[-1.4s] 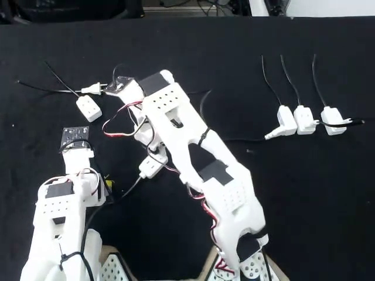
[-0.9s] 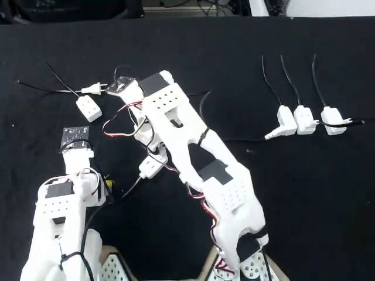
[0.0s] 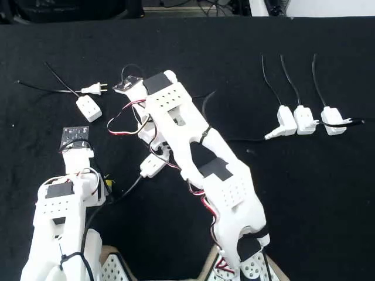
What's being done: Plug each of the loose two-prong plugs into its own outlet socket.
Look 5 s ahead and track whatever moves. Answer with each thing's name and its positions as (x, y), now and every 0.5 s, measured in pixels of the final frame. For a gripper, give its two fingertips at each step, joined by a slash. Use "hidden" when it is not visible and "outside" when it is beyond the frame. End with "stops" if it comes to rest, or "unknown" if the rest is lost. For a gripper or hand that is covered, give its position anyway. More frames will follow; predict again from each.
white two-prong plug with black cord: (165, 153) (167, 153) (170, 154) (170, 154) (166, 153) (162, 153) (170, 158) (185, 167) (200, 175) (206, 179) (210, 178)
right gripper: (161, 154)/(170, 149) (163, 155)/(172, 150) (165, 155)/(174, 151) (164, 155)/(174, 151) (161, 155)/(170, 150) (157, 154)/(167, 150) (165, 159)/(174, 154) (180, 168)/(189, 163) (194, 176)/(204, 172) (200, 180)/(210, 175) (204, 180)/(214, 175)

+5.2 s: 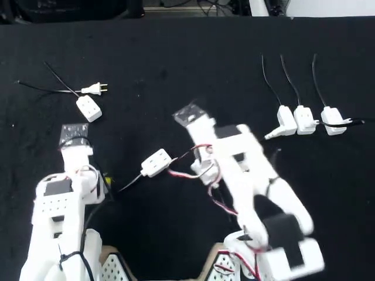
white outlet socket with black cord: (156, 163) (157, 164) (158, 164) (164, 172) (172, 174) (178, 167) stops
white two-prong plug with black cord: (212, 178) (216, 167) (220, 155) (220, 155) (220, 155) (220, 155) (200, 163) (165, 151) (150, 158) (137, 172) (137, 171)
left gripper: (110, 180)/(107, 188) (129, 164)/(128, 173) (149, 149)/(148, 158) (148, 159)/(145, 168) (156, 172)/(152, 179) (171, 179)/(166, 184) (136, 146)/(136, 155) (115, 150)/(111, 159) (118, 145)/(116, 155) (124, 146)/(125, 156) (131, 159)/(130, 168)
right gripper: (207, 180)/(217, 175) (211, 169)/(221, 166) (214, 159)/(226, 157) (214, 159)/(226, 157) (214, 159)/(226, 157) (214, 159)/(226, 157) (196, 168)/(206, 162) (161, 157)/(171, 149) (147, 164)/(155, 156) (135, 177)/(142, 169) (134, 176)/(142, 167)

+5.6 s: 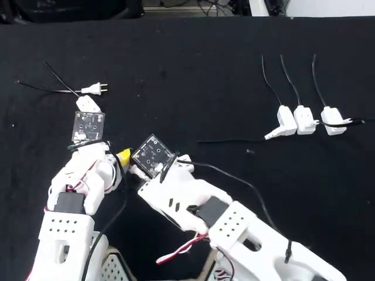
white two-prong plug with black cord: (139, 172) (139, 173) (139, 173) (139, 173) (150, 161) (174, 151) (183, 149) (192, 149) (191, 152) (188, 155) (189, 159)
left gripper: (129, 152)/(128, 163) (129, 152)/(128, 163) (131, 153)/(129, 164) (131, 153)/(129, 165) (119, 151)/(117, 163) (115, 174)/(113, 183) stops
right gripper: (138, 179)/(145, 170) (138, 179)/(146, 170) (138, 179)/(146, 170) (138, 179)/(146, 170) (147, 168)/(156, 159) (171, 156)/(179, 149) (178, 152)/(188, 147) (187, 150)/(197, 146) (186, 152)/(196, 148) (183, 155)/(193, 150) (184, 158)/(194, 153)

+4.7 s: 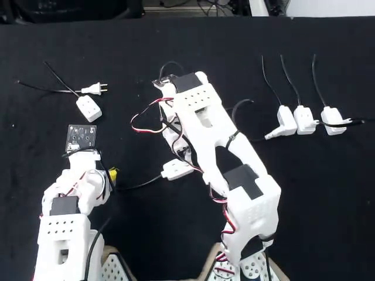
white outlet socket with black cord: (178, 167) (178, 168) (178, 168) (178, 168) (178, 168) (177, 168) (175, 168) (171, 170) (169, 169) (167, 169) (170, 169)
white two-prong plug with black cord: (187, 156) (190, 159) (190, 158) (190, 158) (189, 158) (187, 159) (183, 160) (176, 163) hidden hidden hidden
left gripper: (115, 172)/(113, 182) (115, 172)/(113, 182) (115, 172)/(113, 182) (115, 172)/(113, 182) (115, 172)/(113, 182) (115, 172)/(113, 182) (115, 172)/(113, 182) (115, 172)/(113, 182) (101, 170)/(101, 180) (83, 167)/(85, 177) (79, 167)/(82, 177)
right gripper: (182, 156)/(192, 151) (185, 158)/(195, 154) (185, 157)/(195, 152) (185, 157)/(195, 152) (183, 158)/(194, 152) (181, 158)/(193, 153) (178, 159)/(190, 153) (170, 161)/(186, 153) (167, 167)/(177, 155) (165, 175)/(166, 158) (169, 177)/(169, 159)

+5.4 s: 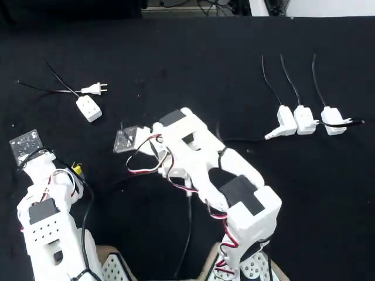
white outlet socket with black cord: (175, 169) (204, 151) (234, 134) (264, 117) (266, 117) (268, 118) stops
white two-prong plug with black cord: (188, 184) (207, 164) (227, 144) (246, 125) (251, 124) (255, 126) stops
left gripper: (79, 167)/(82, 177) (79, 167)/(82, 177) (79, 167)/(82, 177) (79, 167)/(82, 177) (79, 167)/(82, 177) (79, 167)/(82, 177) (74, 160)/(77, 171) (65, 150)/(69, 161) (56, 139)/(61, 151) (64, 107)/(68, 117) (75, 115)/(96, 104)
right gripper: (175, 177)/(175, 159) (202, 157)/(208, 145) (229, 137)/(241, 131) (255, 117)/(274, 117) (257, 116)/(279, 117) (257, 104)/(282, 106) (237, 117)/(260, 117) (206, 152)/(225, 147) (175, 186)/(190, 177) stops

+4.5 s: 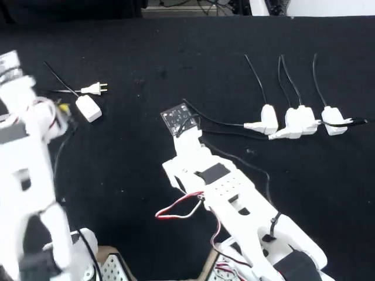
white outlet socket with black cord: (88, 108) (88, 108) (88, 110) (82, 114) (77, 126) (96, 151) (129, 186) (134, 190) (134, 190) (147, 184) (155, 182)
left gripper: (64, 107)/(68, 117) (75, 115)/(96, 104) (78, 117)/(97, 105) (73, 119)/(91, 109) (68, 128)/(85, 119) (85, 151)/(106, 144) (117, 187)/(142, 185) (113, 187)/(142, 185) (110, 176)/(115, 186) (109, 182)/(132, 187) (111, 164)/(130, 169)
right gripper: (175, 186)/(190, 177) (175, 186)/(190, 177) (175, 186)/(190, 177) (175, 186)/(190, 177) (175, 186)/(190, 177) (182, 181)/(198, 174) (198, 169)/(216, 164) stops

